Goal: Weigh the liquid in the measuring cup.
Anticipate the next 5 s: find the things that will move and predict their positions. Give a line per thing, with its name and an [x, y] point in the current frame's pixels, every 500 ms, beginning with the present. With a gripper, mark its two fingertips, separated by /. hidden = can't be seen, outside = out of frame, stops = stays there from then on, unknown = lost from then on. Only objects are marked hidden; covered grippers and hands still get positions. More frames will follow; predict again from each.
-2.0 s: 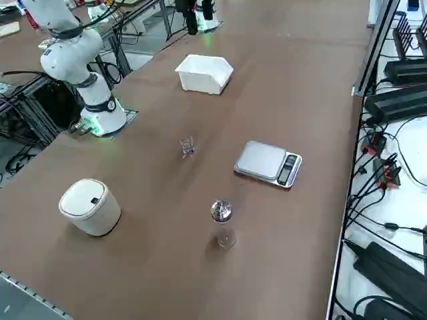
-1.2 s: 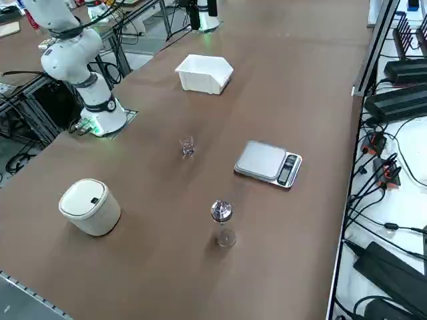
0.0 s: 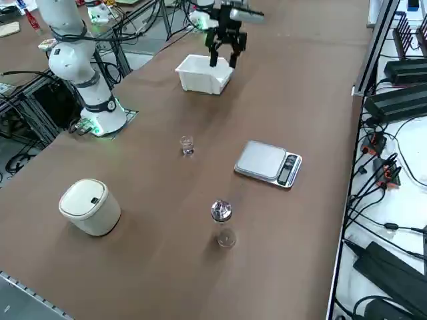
gripper: [212, 66]/[232, 67] [214, 81]/[236, 85] [214, 85]/[237, 91] [211, 93]/[234, 99] [212, 98]/[234, 106] [212, 101]/[233, 108] [210, 106]/[230, 114] [205, 114]/[223, 123] [199, 123]/[216, 132] [193, 128]/[209, 138] [188, 131]/[204, 141]

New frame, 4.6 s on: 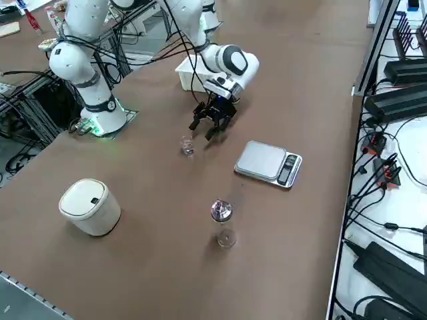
small clear measuring cup: [187, 145] [187, 145] [187, 145] [187, 145] [187, 145] [187, 145] [187, 146] [201, 141] [221, 134] [237, 135] [249, 142]
gripper: [191, 129]/[207, 139] [188, 132]/[203, 142] [183, 136]/[198, 147] [179, 138]/[193, 149] [177, 139]/[191, 151] [176, 141]/[190, 152] [178, 145]/[187, 152] [185, 144]/[196, 150] [208, 135]/[223, 140] [235, 136]/[252, 140] [257, 143]/[273, 145]

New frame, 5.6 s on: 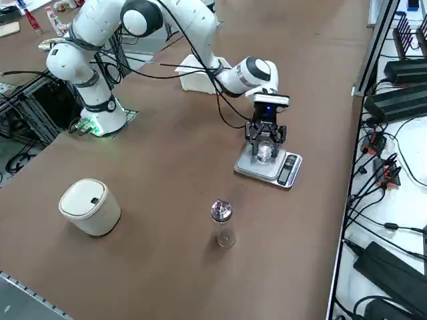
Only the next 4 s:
gripper: [256, 155]/[274, 157] [252, 146]/[277, 150] [254, 113]/[277, 117] [243, 72]/[263, 77] [227, 54]/[247, 55] [210, 45]/[229, 40] [195, 36]/[210, 26] [173, 34]/[190, 19] [166, 31]/[184, 17]

